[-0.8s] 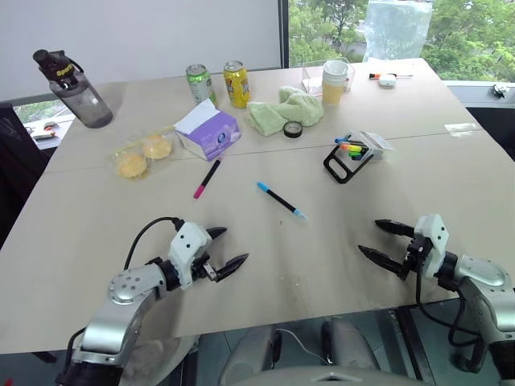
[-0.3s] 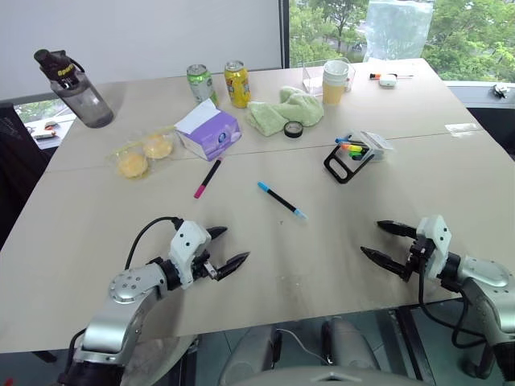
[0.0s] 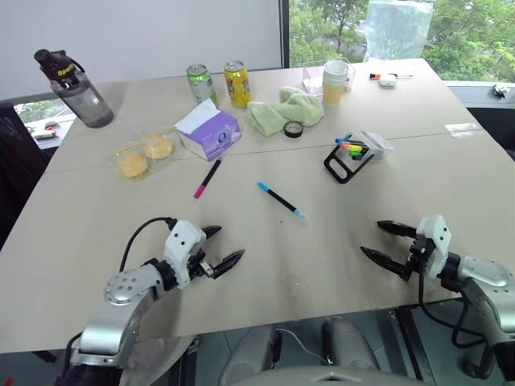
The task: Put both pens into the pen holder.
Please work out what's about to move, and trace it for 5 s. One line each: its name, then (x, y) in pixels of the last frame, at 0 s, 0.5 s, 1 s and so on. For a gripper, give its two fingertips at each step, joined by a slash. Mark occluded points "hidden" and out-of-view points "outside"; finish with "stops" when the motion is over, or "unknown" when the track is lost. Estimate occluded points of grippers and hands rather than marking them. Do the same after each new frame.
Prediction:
black pen with pink ends: (208, 177) (211, 175) (232, 175) (254, 174) (294, 178) (303, 182) (332, 152) (344, 138) (343, 144) (348, 144) (356, 146)
left gripper: (222, 227)/(245, 249) (186, 182)/(218, 190) (212, 185)/(233, 192) (238, 189)/(248, 194) (276, 196)/(279, 201) (287, 204)/(290, 209) (277, 196)/(290, 212) (267, 180)/(286, 205) (267, 172)/(288, 197) (267, 166)/(288, 192) (271, 170)/(294, 189)
right gripper: (377, 223)/(360, 247) (352, 199)/(337, 231) (347, 191)/(330, 217) (342, 182)/(324, 204) (322, 183)/(305, 196) (307, 180)/(299, 186) (328, 145)/(323, 149) (336, 128)/(332, 136) (332, 131)/(330, 141) (346, 116)/(333, 141) (354, 136)/(332, 166)

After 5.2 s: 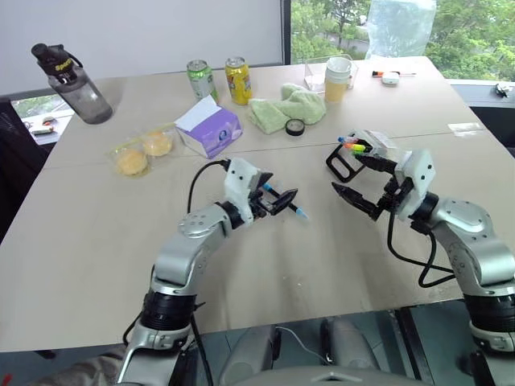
black pen with blue ends: (283, 200) (286, 199) (284, 199) (278, 203) (303, 176) (316, 164) (330, 146) (338, 143) (346, 139) (347, 143) (353, 143)
left gripper: (274, 174)/(298, 189) (278, 175)/(291, 202) (286, 187)/(283, 216) (279, 200)/(281, 204) (301, 175)/(303, 181) (311, 164)/(313, 170) (307, 157)/(315, 176) (282, 161)/(295, 186) (266, 174)/(282, 199) (262, 177)/(279, 202) (259, 180)/(277, 205)
right gripper: (353, 155)/(331, 183) (359, 197)/(340, 223) (373, 214)/(352, 239) (379, 218)/(355, 244) (352, 176)/(331, 193) (319, 146)/(309, 152) (322, 128)/(314, 132) (326, 125)/(320, 133) (329, 122)/(325, 131) (334, 119)/(323, 140) (346, 120)/(322, 155)

